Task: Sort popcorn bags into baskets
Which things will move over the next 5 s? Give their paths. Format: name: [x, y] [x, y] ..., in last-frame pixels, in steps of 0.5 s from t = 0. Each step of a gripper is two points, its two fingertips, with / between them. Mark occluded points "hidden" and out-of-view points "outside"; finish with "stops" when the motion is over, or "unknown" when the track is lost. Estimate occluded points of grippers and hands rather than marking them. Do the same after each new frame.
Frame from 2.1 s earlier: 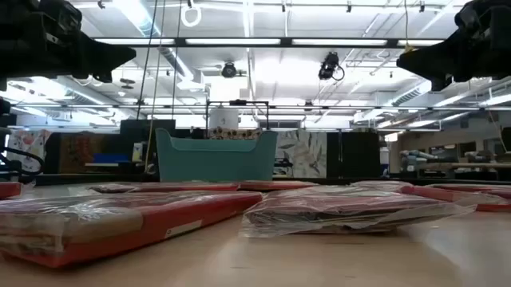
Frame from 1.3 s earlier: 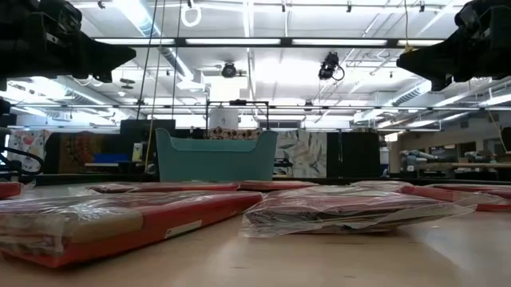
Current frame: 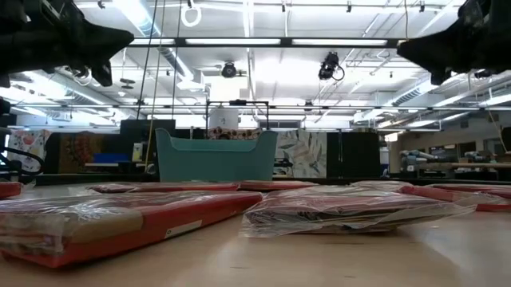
red wrapped popcorn bag: [382, 187] [382, 187] [382, 187] [382, 187] [382, 187] [382, 187] [383, 186] [385, 186] [382, 180] [369, 167] [337, 146]
robot's left gripper: [133, 37]/[133, 35] [129, 33]/[128, 32] [129, 29]/[128, 27] [130, 18]/[129, 17] [128, 12]/[126, 10] [143, 36]/[140, 26] [150, 52]/[146, 42] [149, 55]/[145, 45] [149, 54]/[145, 44] [149, 54]/[145, 44] [151, 58]/[148, 48]
robot's right gripper: [399, 44]/[396, 49] [403, 18]/[400, 26] [365, 49]/[366, 54] [351, 100]/[353, 103] [362, 129]/[362, 129] [358, 162]/[359, 156] [351, 186]/[352, 176] [360, 191]/[361, 185] [372, 180]/[372, 180] [341, 146]/[341, 146] [319, 103]/[319, 103]

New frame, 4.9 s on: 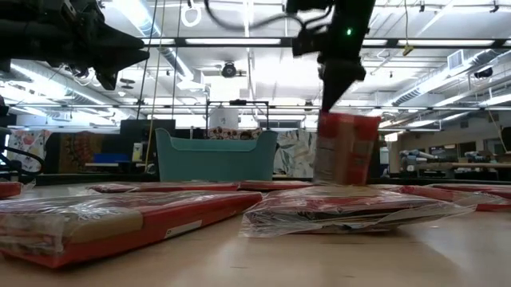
red wrapped popcorn bag: [346, 150] [303, 129] [267, 116] [231, 102] [200, 93] [192, 101] [197, 118] [197, 137] [210, 155] [223, 162] hidden
robot's left gripper: [150, 55]/[146, 45] [151, 58]/[149, 49] [158, 55]/[156, 46] [160, 50]/[157, 41] [160, 50]/[157, 41] [160, 53]/[157, 45] [160, 53]/[158, 45] [160, 59]/[158, 51] stops
robot's right gripper: [324, 110]/[324, 110] [288, 76]/[288, 76] [257, 31]/[257, 31] [227, 42]/[227, 42] [206, 50]/[206, 50] [198, 57]/[198, 57] [193, 80]/[193, 80] [194, 103]/[193, 103] [219, 133]/[219, 133] [240, 141]/[237, 137] [242, 117]/[240, 113]

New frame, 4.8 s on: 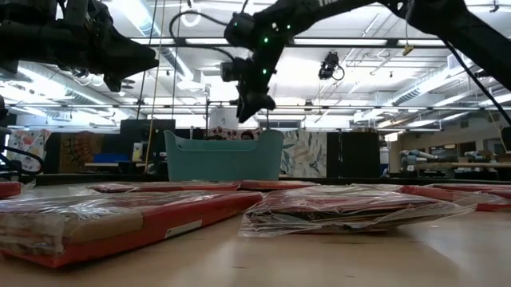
red wrapped popcorn bag: [279, 186] [279, 186] [279, 186] [279, 186] [279, 186] [279, 186] [279, 186] [279, 186] [280, 184] [260, 161] [250, 143]
robot's left gripper: [159, 62]/[157, 54] [158, 67]/[156, 58] [157, 74]/[154, 66] [157, 79]/[155, 71] [171, 82]/[171, 74] [177, 83]/[177, 77] [178, 79]/[178, 73] [178, 79]/[178, 73] [178, 79]/[178, 73] [178, 88]/[176, 83] [205, 108]/[206, 101]
robot's right gripper: [239, 121]/[237, 116] [248, 116]/[245, 112] [260, 107]/[258, 105] [283, 100]/[281, 99] [326, 156]/[322, 151] [328, 180]/[325, 171] [327, 191]/[322, 177] [327, 195]/[323, 183] [324, 190]/[324, 189] [295, 137]/[295, 136] [278, 102]/[278, 102]

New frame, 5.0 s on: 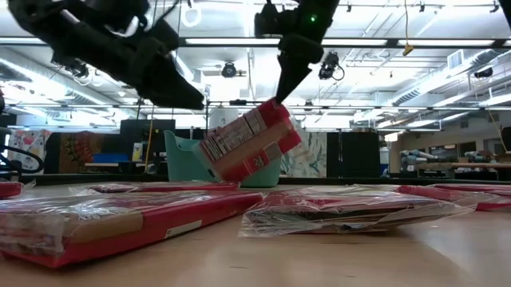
red wrapped popcorn bag: [250, 143] [249, 141] [248, 139] [244, 132] [231, 112] [227, 127] [224, 136] hidden hidden hidden hidden
robot's left gripper: [205, 108]/[206, 101] [228, 139]/[232, 137] [247, 136]/[249, 136] [245, 137]/[246, 137] [232, 98]/[232, 98] [229, 105]/[229, 107] [227, 140]/[227, 144] [227, 125]/[229, 134] [216, 116]/[213, 113] [120, 131]/[113, 121] [43, 155]/[42, 157]
robot's right gripper: [278, 102]/[278, 102] [276, 98]/[276, 98] [274, 97]/[274, 97] [275, 80]/[275, 80] [314, 81]/[316, 81] [316, 101]/[319, 102] [319, 105]/[321, 106] [322, 104]/[324, 105] [320, 106]/[323, 107] [312, 107]/[314, 106] [297, 94]/[298, 94]

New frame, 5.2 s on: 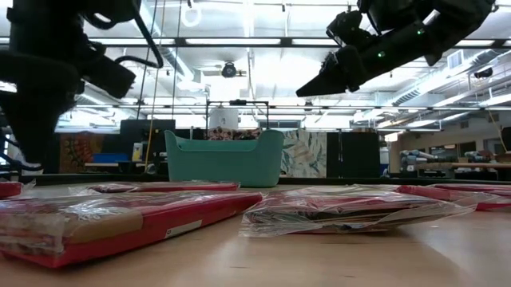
red wrapped popcorn bag: [8, 190] [7, 190] [6, 191] [6, 200] [11, 180] [18, 138] [93, 127] [147, 109] [193, 107] [209, 105] [227, 117]
robot's left gripper: [38, 161]/[34, 166] [32, 184]/[25, 194] [37, 176]/[33, 181] [20, 195]/[14, 202] [5, 200]/[4, 200] [47, 138]/[47, 138] [130, 85]/[130, 85] [172, 69]/[172, 69] [211, 71]/[211, 71] [222, 72]/[222, 72] [239, 87]/[239, 87]
robot's right gripper: [296, 94]/[297, 94] [296, 92]/[296, 93] [296, 93]/[297, 94] [297, 94]/[297, 95] [297, 94]/[297, 95] [297, 95]/[297, 96] [297, 93]/[297, 94] [297, 104]/[297, 104] [296, 117]/[296, 118] stops

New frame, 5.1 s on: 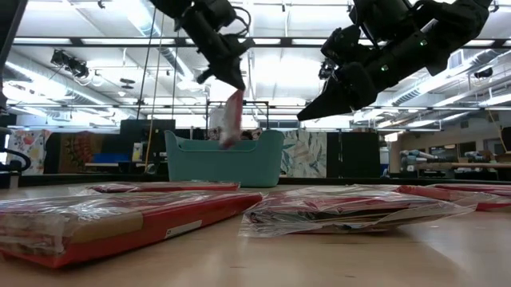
red wrapped popcorn bag: [232, 120] [235, 132] [214, 143] [211, 132] [210, 131] [217, 134] [224, 137] [224, 147] hidden hidden hidden
robot's left gripper: [245, 89]/[245, 89] [238, 114]/[238, 113] [225, 119]/[225, 119] [225, 103]/[225, 103] [225, 101]/[225, 102] [226, 102]/[226, 102] [238, 114]/[238, 114] [241, 130]/[239, 130] [247, 116]/[236, 119] [213, 108]/[209, 102] [224, 107]/[220, 103]

